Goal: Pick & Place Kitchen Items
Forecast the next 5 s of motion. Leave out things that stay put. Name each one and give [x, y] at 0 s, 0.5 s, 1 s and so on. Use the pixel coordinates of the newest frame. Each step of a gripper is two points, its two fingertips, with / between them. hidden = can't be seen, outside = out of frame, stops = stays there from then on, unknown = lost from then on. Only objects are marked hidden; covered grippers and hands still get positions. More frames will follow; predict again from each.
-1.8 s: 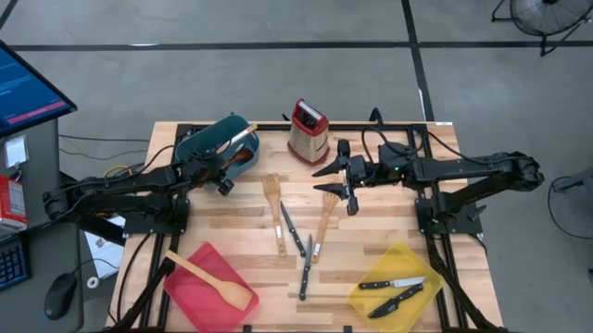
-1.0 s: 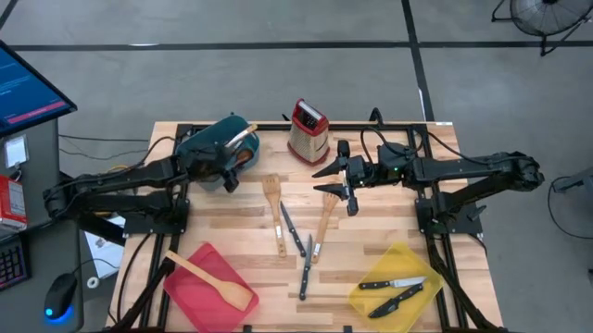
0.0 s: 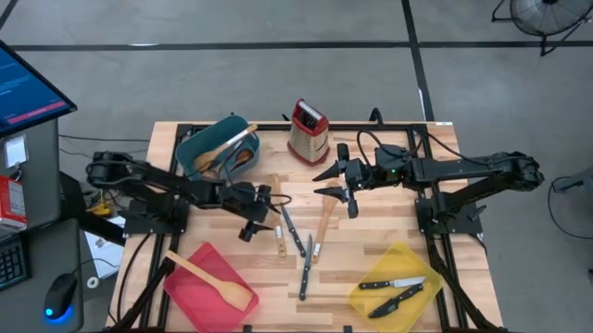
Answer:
robot's left gripper: [279, 214]/[274, 228] [284, 227]/[275, 240] [283, 229]/[274, 241] [282, 232]/[272, 242] [280, 234]/[273, 241] [280, 234]/[276, 238] [283, 228]/[282, 230] [285, 224]/[282, 229] [285, 226]/[279, 235] [284, 230]/[278, 239] [282, 232]/[280, 235]

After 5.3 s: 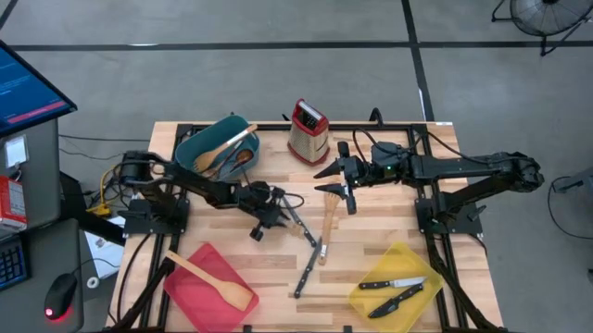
wooden slotted spatula: [270, 210] [254, 193] [238, 174] [191, 167] [199, 180] [196, 211] [210, 233] [222, 246] [229, 252] [221, 268] [215, 281]
robot's left gripper: [288, 223]/[286, 226] [289, 195]/[289, 199] [255, 148]/[256, 152] [194, 138]/[191, 142] [204, 150]/[201, 154] [227, 205]/[223, 209] [242, 225]/[239, 227] [251, 226]/[249, 229] [260, 240]/[259, 243] [249, 272]/[246, 276] [248, 286]/[246, 289]

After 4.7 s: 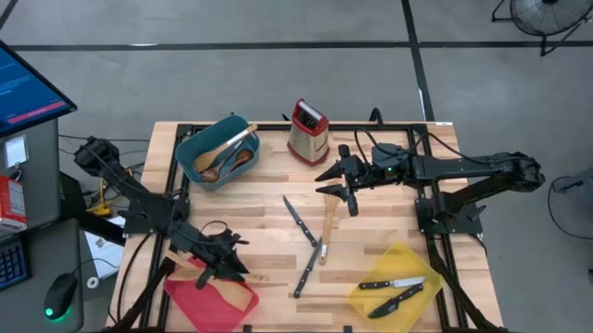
wooden slotted spatula: [216, 276] [215, 285] [217, 288] [216, 290] [217, 292] [219, 294] stops
robot's left gripper: [247, 277]/[244, 280] [248, 289]/[246, 293] [249, 294]/[248, 297] [248, 296]/[246, 300] [247, 297]/[244, 301] [244, 300]/[241, 305] [241, 302]/[237, 309] [249, 282]/[239, 294] [257, 203]/[257, 219] [251, 175]/[257, 188] [251, 175]/[257, 188]
robot's right gripper: [315, 190]/[315, 180] [315, 190]/[315, 180] [315, 190]/[315, 180] [315, 190]/[315, 180] [315, 191]/[315, 181] [315, 191]/[315, 181] [315, 191]/[315, 181] [315, 191]/[315, 181] [323, 194]/[325, 185] [327, 200]/[333, 196] [329, 219]/[336, 216]

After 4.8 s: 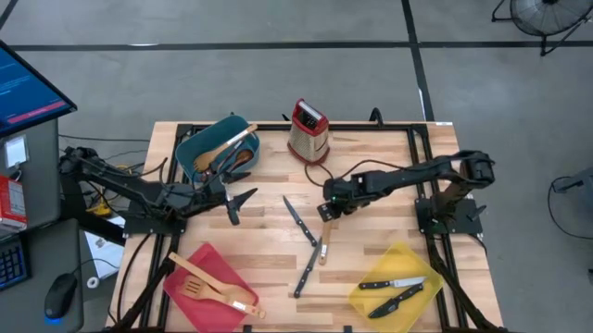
wooden slotted spoon: [328, 220] [330, 220] [331, 220] [339, 215] [349, 209] [354, 206] [354, 206] [355, 207] [348, 202] [326, 178] [302, 165]
robot's left gripper: [251, 175]/[257, 188] [251, 175]/[257, 188] [251, 174]/[257, 188] [251, 174]/[257, 188] [251, 174]/[257, 188] [251, 174]/[257, 188] [251, 174]/[257, 187] [251, 174]/[257, 187] [251, 174]/[257, 187] [252, 176]/[257, 190] [256, 188]/[257, 204]
robot's right gripper: [329, 214]/[336, 211] [324, 219]/[331, 217] [330, 219]/[336, 216] [352, 206]/[358, 203] [351, 204]/[358, 201] [349, 204]/[360, 199] [352, 206]/[362, 202] [354, 203]/[358, 202] [343, 199]/[347, 196] [326, 183]/[329, 181] [300, 169]/[301, 164]

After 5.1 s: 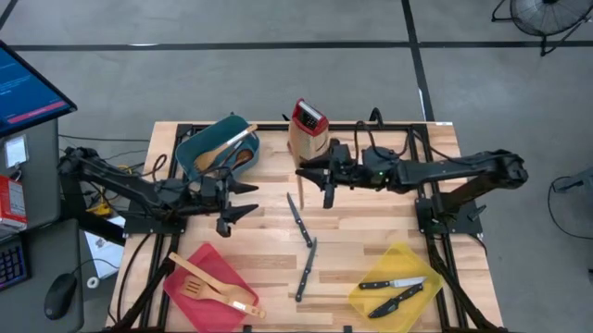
wooden slotted spoon: [297, 163] [292, 173] [291, 178] [291, 181] [293, 183] [291, 188] [287, 189] [284, 168] [269, 148] [250, 141] [242, 141]
robot's left gripper: [258, 189]/[258, 205] [276, 193]/[274, 209] [282, 196]/[276, 211] [295, 205]/[287, 220] [298, 210]/[290, 222] [294, 218]/[292, 221] [293, 218]/[293, 219] [292, 204]/[292, 205] [267, 181]/[267, 182] [244, 167]/[245, 168] [236, 173]/[236, 173]
robot's right gripper: [296, 170]/[297, 165] [288, 183]/[288, 178] [290, 188]/[289, 182] [290, 188]/[289, 182] [291, 192]/[290, 186] [292, 194]/[290, 187] [291, 197]/[289, 188] [316, 200]/[311, 183] [317, 206]/[313, 193] [314, 209]/[311, 199] [314, 209]/[312, 199]

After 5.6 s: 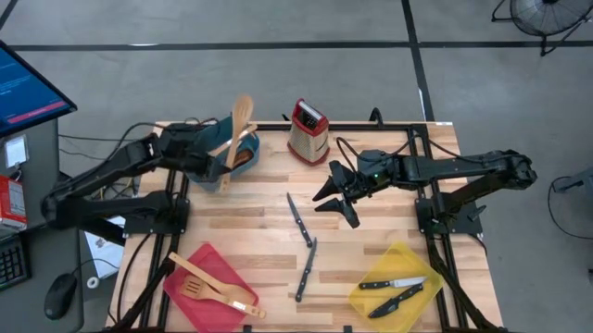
wooden slotted spoon: [235, 140] [232, 115] [226, 80] [221, 74] [221, 75] [214, 109] stops
robot's left gripper: [230, 171]/[230, 171] [234, 149]/[235, 149] [232, 114]/[232, 113] [229, 107]/[229, 106] [228, 106]/[228, 106] [231, 100]/[229, 98] [235, 97]/[234, 95] [233, 93]/[232, 91] [222, 77]/[220, 76] [212, 71]/[210, 70] [222, 90]/[221, 88]

